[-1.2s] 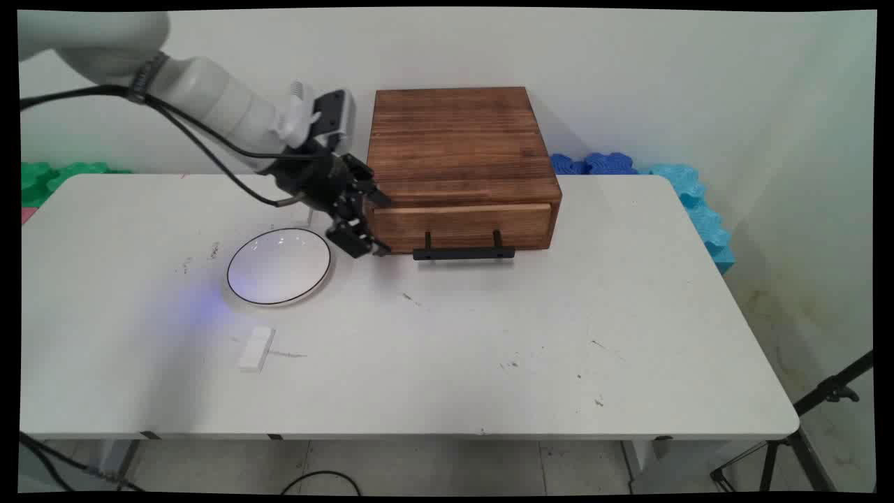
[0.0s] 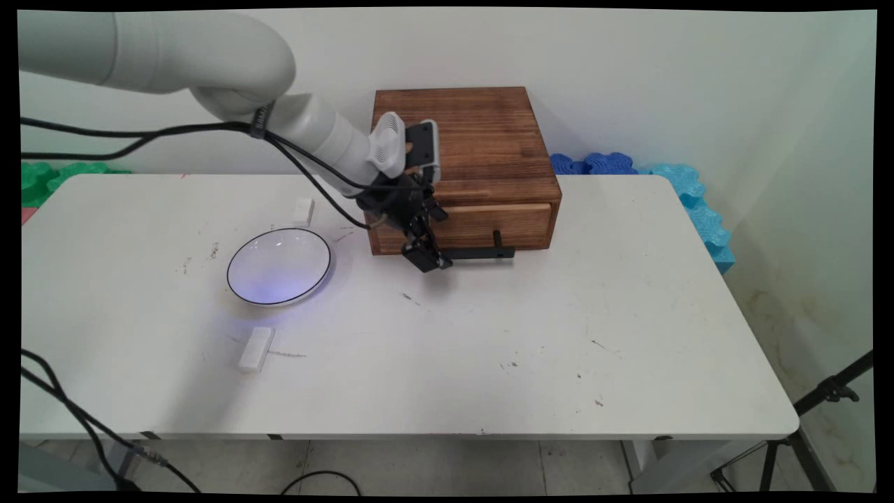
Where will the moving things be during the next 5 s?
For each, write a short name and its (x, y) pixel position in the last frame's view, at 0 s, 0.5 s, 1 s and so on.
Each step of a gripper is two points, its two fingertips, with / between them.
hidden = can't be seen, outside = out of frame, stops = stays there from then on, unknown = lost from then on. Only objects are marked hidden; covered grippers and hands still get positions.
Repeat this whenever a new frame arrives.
wooden drawer with black handle: (458, 179) (458, 179) (458, 179) (459, 180) (459, 181) (460, 184) (461, 194) (462, 206) (464, 218) (465, 228) (466, 239)
metal fork: hidden hidden hidden hidden hidden hidden hidden (462, 236) (464, 244) (465, 258) (466, 269)
black robot gripper: (447, 217)/(450, 264) (454, 226)/(459, 273) (458, 235)/(465, 282) (460, 241)/(467, 289) (461, 248)/(469, 296) (463, 256)/(471, 305) (464, 271)/(472, 322) (462, 288)/(470, 341) (460, 304)/(468, 360) (458, 319)/(467, 376) (458, 333)/(467, 393)

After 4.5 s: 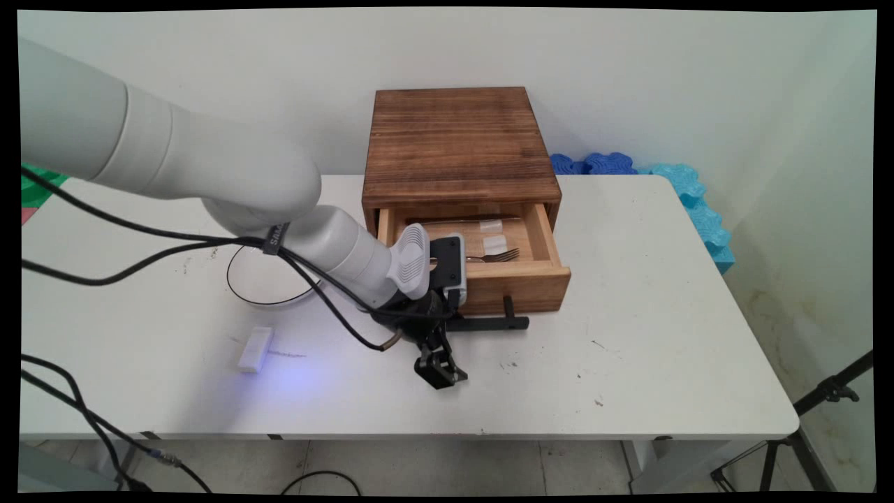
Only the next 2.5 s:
wooden drawer with black handle: (465, 229) (466, 240) (468, 250) (469, 259) (470, 269) (472, 277)
metal table knife: (462, 219) (464, 229) (465, 238) (465, 247) (465, 255) (466, 262)
metal fork: (465, 258) (466, 270) (468, 282) (469, 292) (470, 302) (472, 310)
black robot gripper: (458, 320)/(467, 377) (458, 334)/(467, 394) (458, 351)/(468, 412) (458, 365)/(468, 427) (457, 379)/(467, 444) (456, 391)/(466, 457)

